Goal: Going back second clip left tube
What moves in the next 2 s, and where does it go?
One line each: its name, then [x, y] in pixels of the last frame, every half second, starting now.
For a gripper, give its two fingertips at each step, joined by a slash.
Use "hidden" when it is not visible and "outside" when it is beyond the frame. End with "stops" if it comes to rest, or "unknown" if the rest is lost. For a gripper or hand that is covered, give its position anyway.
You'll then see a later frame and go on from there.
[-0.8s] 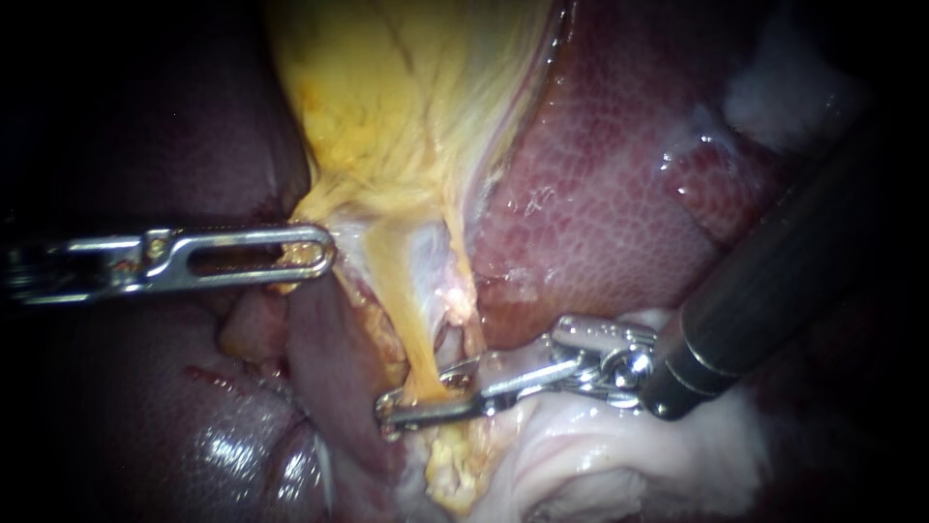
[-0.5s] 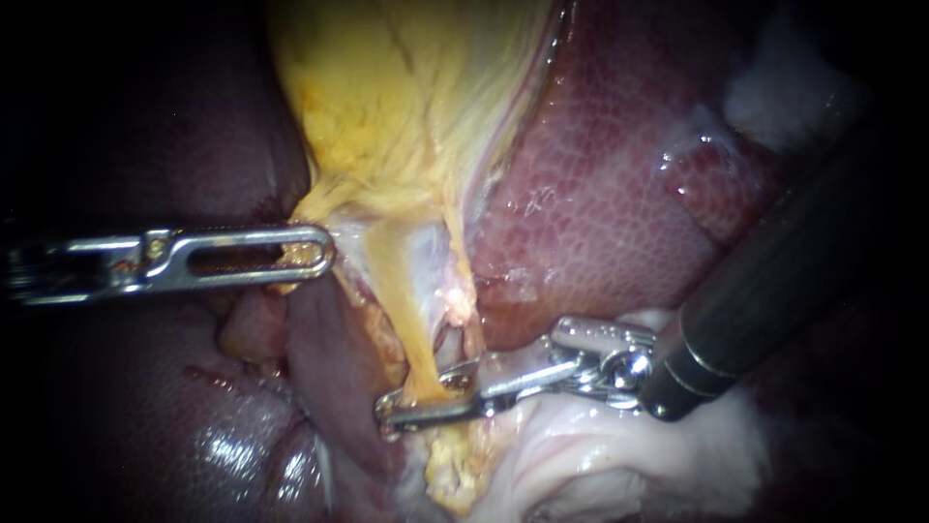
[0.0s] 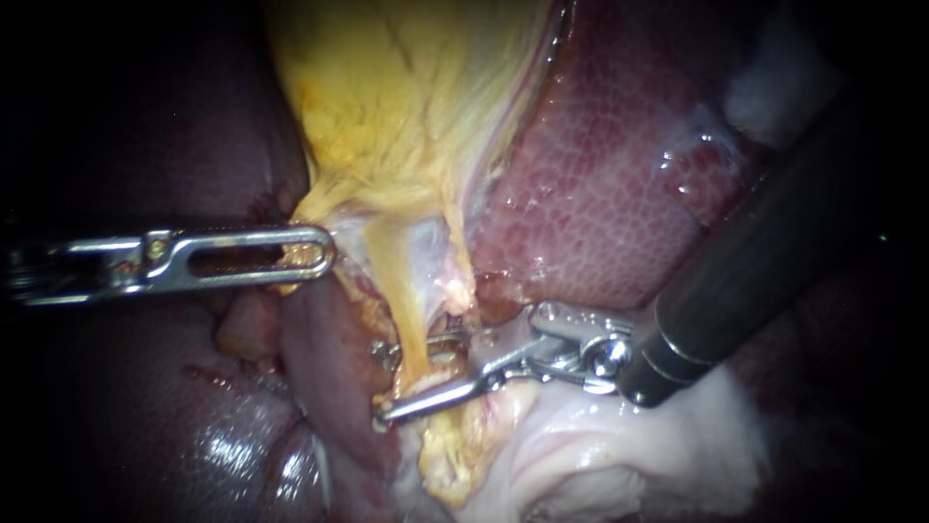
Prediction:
translucent surgical clip: [421, 392] [438, 408] [434, 404] [431, 399] [428, 397]
right gripper: [374, 352]/[377, 420] [399, 363]/[408, 434] [426, 349]/[437, 424] [453, 335]/[466, 414] [469, 327]/[483, 408]

